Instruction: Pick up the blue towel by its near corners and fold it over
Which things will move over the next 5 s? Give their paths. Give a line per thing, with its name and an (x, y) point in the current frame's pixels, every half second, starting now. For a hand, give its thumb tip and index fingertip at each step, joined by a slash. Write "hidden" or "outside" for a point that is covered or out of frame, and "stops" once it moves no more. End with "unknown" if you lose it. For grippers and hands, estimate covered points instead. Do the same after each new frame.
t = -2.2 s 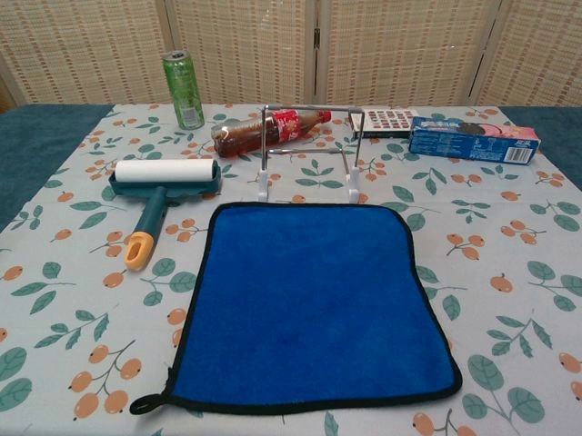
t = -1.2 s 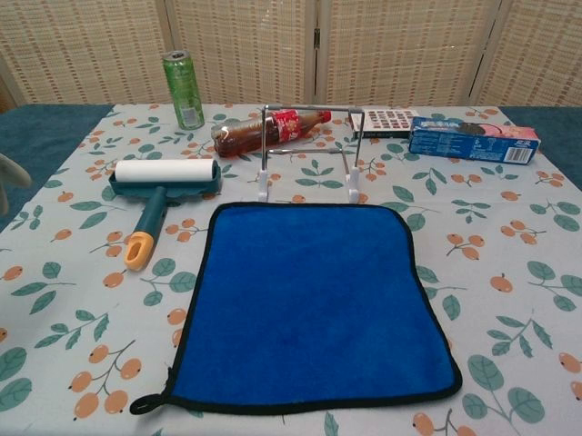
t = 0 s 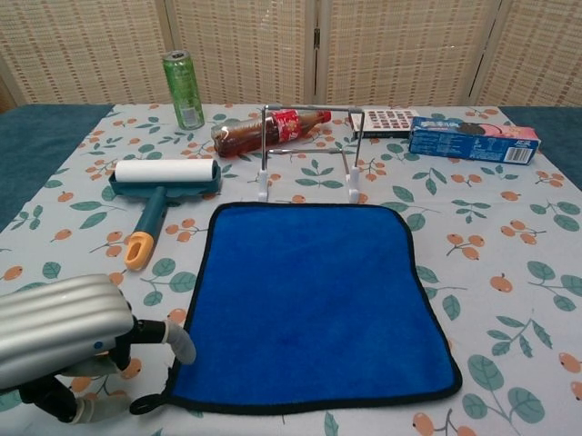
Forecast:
blue towel with dark gray backing: (311, 308) (311, 308) (311, 308) (312, 307) (312, 307) (312, 307) (312, 307) (311, 306) (310, 305) (307, 302) (309, 281)
left robot hand: (130, 401)/(189, 362) (165, 404)/(216, 364) (181, 397)/(210, 374) (190, 382)/(201, 377) (192, 375)/(203, 369) (188, 382)/(201, 374) (184, 386)/(197, 378) (182, 388)/(195, 379) (182, 388)/(195, 379) (182, 387)/(195, 378) (195, 329)/(205, 323)
right robot hand: outside outside outside outside (563, 289)/(525, 226) (481, 346)/(437, 301) (462, 382)/(424, 341) (456, 392)/(420, 353) (451, 386)/(419, 352) (435, 367)/(415, 347) (426, 321)/(420, 304)

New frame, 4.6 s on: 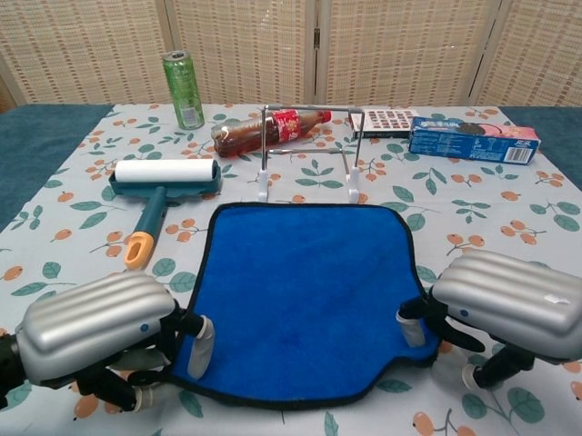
blue towel with dark gray backing: (306, 302) (309, 276) (319, 227) (346, 168) (358, 134) (350, 117) (333, 108) (321, 105) (315, 111) (312, 116) (313, 129)
left robot hand: (182, 386)/(195, 377) (198, 315)/(208, 309) (224, 197)/(233, 196) (263, 79)/(270, 76) (275, 32)/(280, 26) (261, 17)/(265, 12) (243, 3)/(248, 1) (235, 2)/(240, 0) (234, 8)/(237, 2) (234, 13)/(234, 5) (230, 29)/(224, 5)
right robot hand: (432, 364)/(416, 346) (424, 310)/(421, 294) (436, 211)/(440, 192) (464, 105)/(472, 82) (462, 48)/(471, 25) (436, 26)/(444, 5) (412, 26)/(418, 4) (395, 25)/(401, 5) (384, 34)/(388, 15) (379, 49)/(382, 31) (376, 57)/(376, 19)

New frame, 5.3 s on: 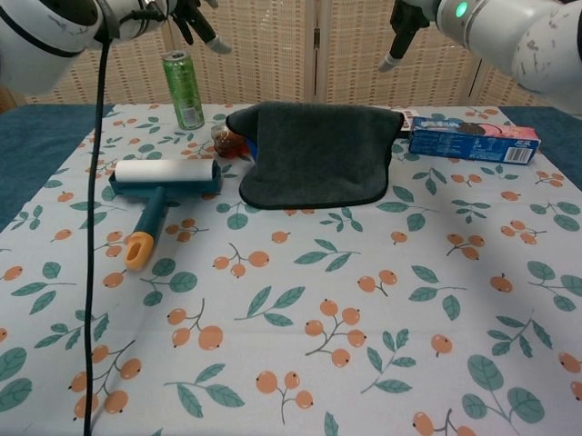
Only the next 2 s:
left robot hand: (229, 51)/(216, 6) (185, 66)/(178, 9) (114, 81)/(118, 13) (50, 88)/(60, 10) outside
right robot hand: (380, 69)/(375, 0) (439, 61)/(432, 7) (522, 63)/(508, 21) (580, 95)/(574, 37) outside

